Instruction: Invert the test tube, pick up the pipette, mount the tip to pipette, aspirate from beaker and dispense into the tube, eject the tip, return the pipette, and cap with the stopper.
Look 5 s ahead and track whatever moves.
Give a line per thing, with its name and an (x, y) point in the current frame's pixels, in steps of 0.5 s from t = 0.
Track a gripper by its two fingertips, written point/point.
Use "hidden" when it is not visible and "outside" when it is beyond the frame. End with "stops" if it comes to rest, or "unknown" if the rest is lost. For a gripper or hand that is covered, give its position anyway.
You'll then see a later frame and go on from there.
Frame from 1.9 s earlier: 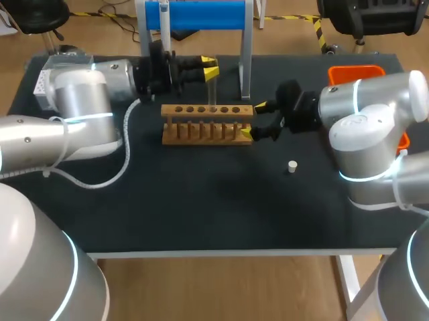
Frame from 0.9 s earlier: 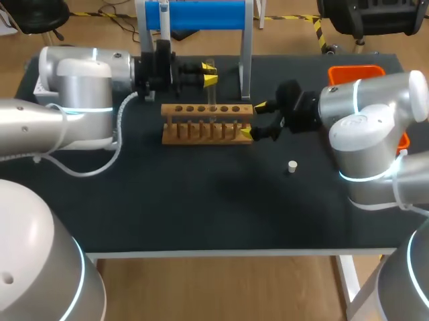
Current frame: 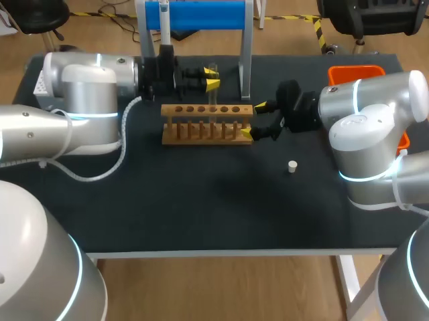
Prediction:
robot's left gripper: (219, 76)/(220, 81) (218, 80)/(219, 85) (217, 82)/(219, 87) (213, 76)/(219, 94) (182, 73)/(191, 93) (141, 86)/(157, 106) (130, 87)/(149, 105) (65, 80)/(92, 91) (35, 86)/(65, 92) (36, 85)/(67, 89) (42, 79)/(73, 83)

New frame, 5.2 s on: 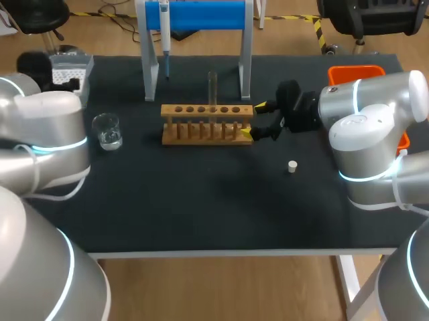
robot's left gripper: (44, 77)/(75, 80) (46, 72)/(72, 75) (48, 68)/(71, 70) (49, 71)/(70, 73) (53, 70)/(70, 71) (55, 70)/(69, 71) (57, 71)/(69, 71) (57, 71)/(69, 71) (59, 72)/(68, 71) (59, 72)/(67, 72) (61, 72)/(64, 72)

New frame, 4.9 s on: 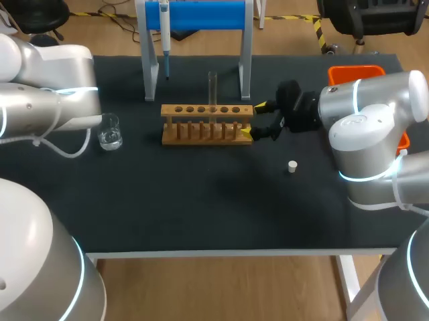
translucent blue pipette tip: hidden hidden hidden hidden hidden (128, 72) (120, 73) (125, 74) (152, 81) (178, 88) (200, 90)
robot's left gripper: (60, 72)/(66, 72) (62, 73)/(64, 73) (60, 67)/(62, 67) (56, 55)/(58, 55) (68, 41)/(70, 41) (126, 60)/(128, 61) (113, 65)/(115, 66) (128, 64)/(130, 66) (169, 78)/(170, 80) (187, 84)/(187, 85) (202, 81)/(203, 82)

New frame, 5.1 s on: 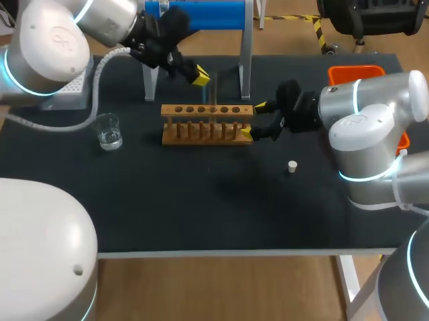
robot's left gripper: (207, 79)/(208, 81) (216, 77)/(216, 79) stops
robot's right gripper: (241, 132)/(252, 112) (241, 132)/(252, 112) (241, 132)/(252, 112) (244, 128)/(255, 109) (252, 121)/(258, 98) (250, 121)/(250, 94) (231, 112)/(229, 86) (219, 108)/(216, 83) (210, 105)/(207, 82) (204, 101)/(203, 83) (202, 91)/(202, 90)

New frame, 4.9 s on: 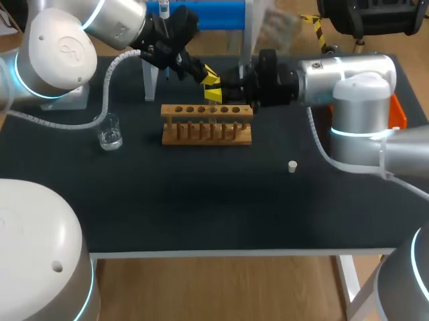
translucent blue pipette tip: (212, 90) (211, 89) (235, 94) (268, 109) (301, 123) (333, 138) stops
robot's left gripper: (215, 78)/(216, 80) (215, 78)/(215, 80) (212, 71)/(218, 87) (211, 67)/(219, 90) (211, 67)/(219, 90) (211, 67)/(219, 90) (211, 67)/(219, 90) (207, 66)/(217, 88) (143, 60)/(163, 77) (131, 56)/(161, 65) (136, 44)/(170, 50)
robot's right gripper: (202, 94)/(202, 89) (202, 91)/(201, 89) (226, 96)/(226, 94) (286, 111)/(285, 109) (321, 135)/(321, 133) (323, 140)/(322, 138) stops

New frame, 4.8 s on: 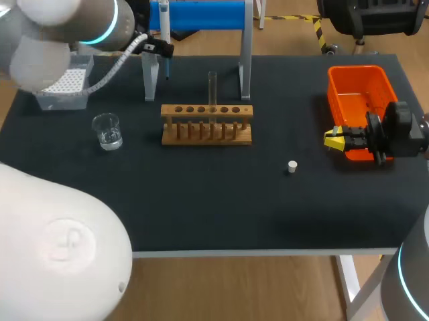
robot's left gripper: (135, 45)/(168, 52) (139, 41)/(173, 48) (148, 34)/(180, 40) (149, 27)/(181, 32) (150, 23)/(182, 25) (151, 20)/(183, 22) (153, 17)/(184, 19) (153, 15)/(183, 18) (152, 15)/(183, 17) (151, 14)/(182, 17) (162, 17)/(171, 17)

